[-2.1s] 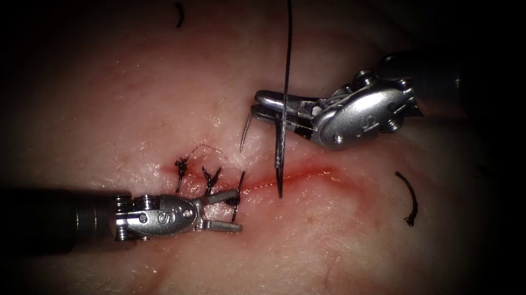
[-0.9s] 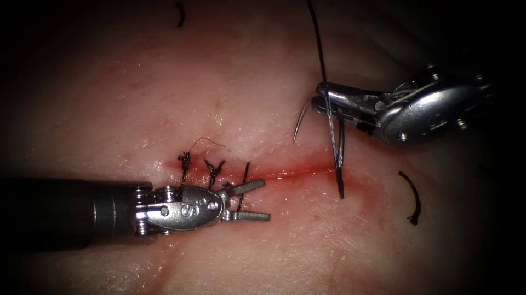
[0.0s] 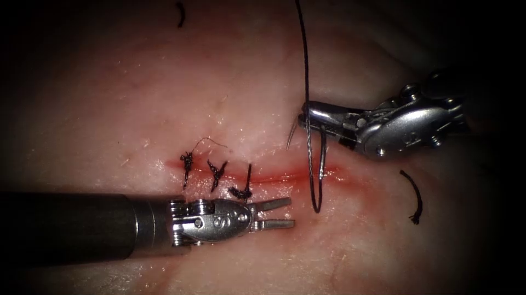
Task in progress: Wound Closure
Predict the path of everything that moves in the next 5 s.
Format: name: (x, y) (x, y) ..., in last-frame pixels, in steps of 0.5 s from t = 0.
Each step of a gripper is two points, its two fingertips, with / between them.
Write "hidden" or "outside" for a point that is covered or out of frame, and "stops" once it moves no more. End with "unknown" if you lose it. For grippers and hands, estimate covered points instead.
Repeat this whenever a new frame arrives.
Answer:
curved suture needle: (311, 142) (302, 157) (286, 188) (291, 176) (295, 157) (289, 139) (278, 137) (272, 145) (271, 157) (271, 170) (272, 183)
black suture thread: (308, 115) (288, 125) (275, 137) (277, 129) (282, 118) (279, 98) (261, 78) (252, 60) (253, 51) (260, 56) (266, 61)
left gripper: (290, 201)/(294, 224) (288, 206)/(291, 229) (287, 207)/(287, 224) (284, 205)/(284, 217) (281, 206)/(282, 214) (280, 210)/(280, 218) (278, 211)/(278, 219) (275, 211)/(276, 220) stops
right gripper: (303, 107)/(299, 120) (291, 124)/(289, 135) (275, 159)/(273, 170) (280, 144)/(277, 156) (284, 122)/(281, 135) (276, 104)/(272, 118) (261, 99)/(257, 114) (253, 100)/(249, 113) (252, 108)/(248, 120) (254, 125)/(250, 136) (255, 142)/(251, 152)

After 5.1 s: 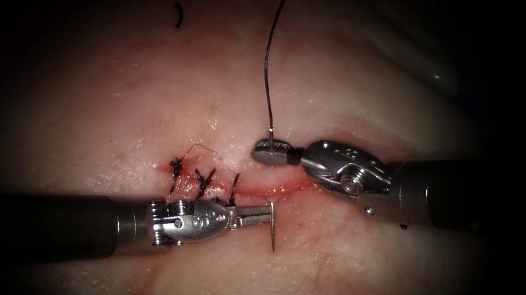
curved suture needle: (272, 185) (274, 179) (277, 175) (282, 173) (281, 160) (279, 167) (272, 171) (250, 188) (230, 177) (217, 107) (205, 73)
black suture thread: (267, 61) (278, 57) (289, 54) (296, 54) (293, 46) (292, 49) (302, 62) (321, 75) (303, 86) (280, 84) (276, 80)
left gripper: (272, 209)/(273, 218) (271, 209)/(272, 218) (272, 205)/(272, 221) (282, 190)/(281, 228) (288, 190)/(289, 204) (287, 188)/(286, 202) (278, 179)/(275, 191) (251, 180)/(246, 192) (224, 186)/(218, 204) (211, 136)/(209, 159) (201, 97)/(201, 120)
right gripper: (256, 145)/(251, 155) (273, 116)/(267, 137) (292, 95)/(286, 125) (315, 102)/(311, 134) (320, 111)/(315, 146) (331, 122)/(321, 165) (315, 169)/(308, 204) (299, 184)/(295, 214) stops

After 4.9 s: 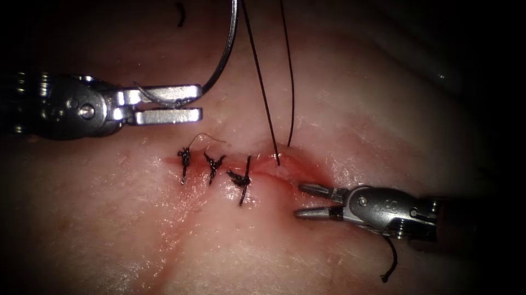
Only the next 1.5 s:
curved suture needle: (205, 68) (205, 94) (205, 120) (205, 135)
black suture thread: (277, 79) (273, 84) (269, 88) (266, 90)
left gripper: (201, 91)/(201, 115) (200, 122)/(200, 143) (199, 152)/(199, 171) (199, 170)/(199, 188)
right gripper: (298, 187)/(294, 213) (306, 172)/(302, 205) (314, 157)/(309, 198) (319, 147)/(314, 193)

